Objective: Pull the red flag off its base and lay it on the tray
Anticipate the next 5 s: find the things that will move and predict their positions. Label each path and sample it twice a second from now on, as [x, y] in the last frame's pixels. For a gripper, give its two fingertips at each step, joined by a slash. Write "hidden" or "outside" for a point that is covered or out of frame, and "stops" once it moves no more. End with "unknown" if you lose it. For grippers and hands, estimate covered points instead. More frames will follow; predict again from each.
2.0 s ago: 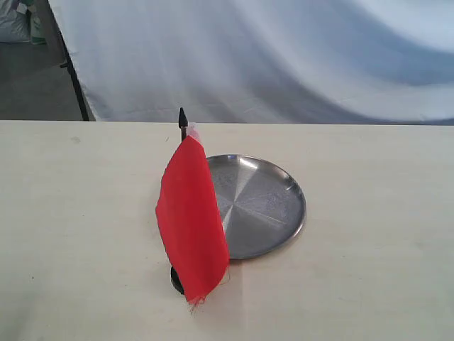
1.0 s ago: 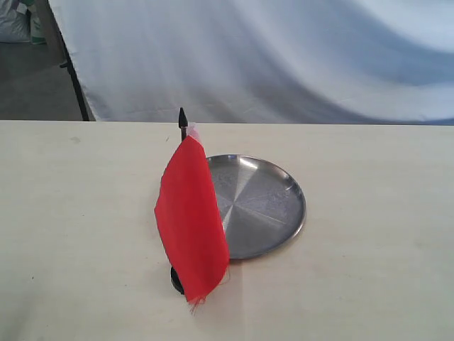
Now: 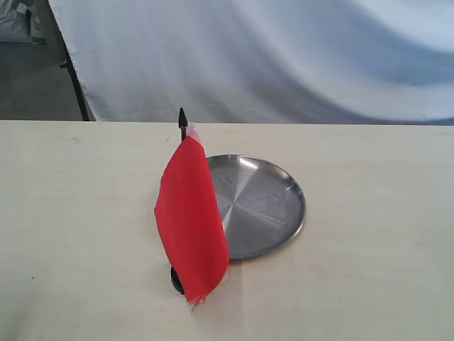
red flag on black pole: [192, 213] [192, 213] [192, 213] [192, 213] [192, 213] [191, 213] [190, 212] [187, 200] [192, 194] [197, 188] [194, 191]
robot's right gripper: outside outside [424, 156]/[425, 156] [297, 236]/[297, 236] [259, 260]/[261, 258] [226, 264]/[252, 246] [202, 247]/[225, 234] [184, 235]/[199, 228] [188, 236]/[192, 235] [184, 235]/[187, 234] [180, 242]/[182, 240]

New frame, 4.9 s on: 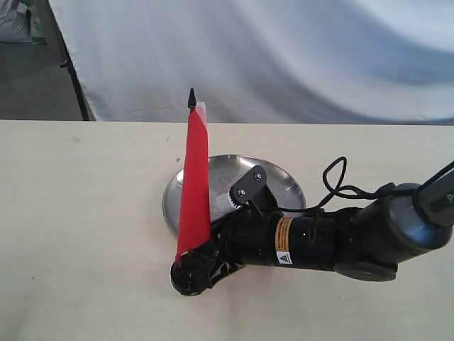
red flag on black pole: [194, 190] [193, 195] [155, 193] [158, 190] [231, 146] [254, 172] [249, 174] [245, 188] stops
robot's right gripper: [180, 242]/[183, 239] [179, 244]/[182, 241] [154, 250]/[156, 247] [160, 227]/[163, 224] [227, 183]/[229, 184] [236, 208]/[239, 209] [227, 206]/[230, 207] [213, 209]/[242, 217] [213, 197]/[244, 204] [226, 162]/[226, 162] [276, 179]/[276, 179]

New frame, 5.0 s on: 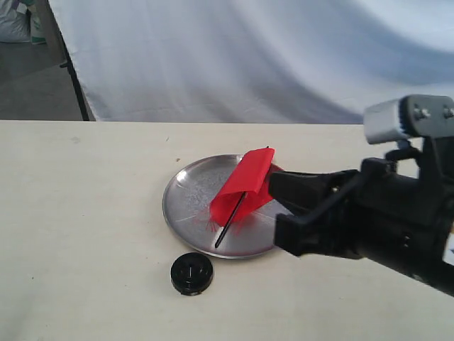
robot's right gripper: [276, 179]/[276, 179] [369, 194]/[369, 194] [379, 262]/[379, 262] [370, 287]/[370, 287] [370, 287]/[370, 287] [437, 241]/[437, 241] outside [420, 318]/[420, 318] outside outside outside

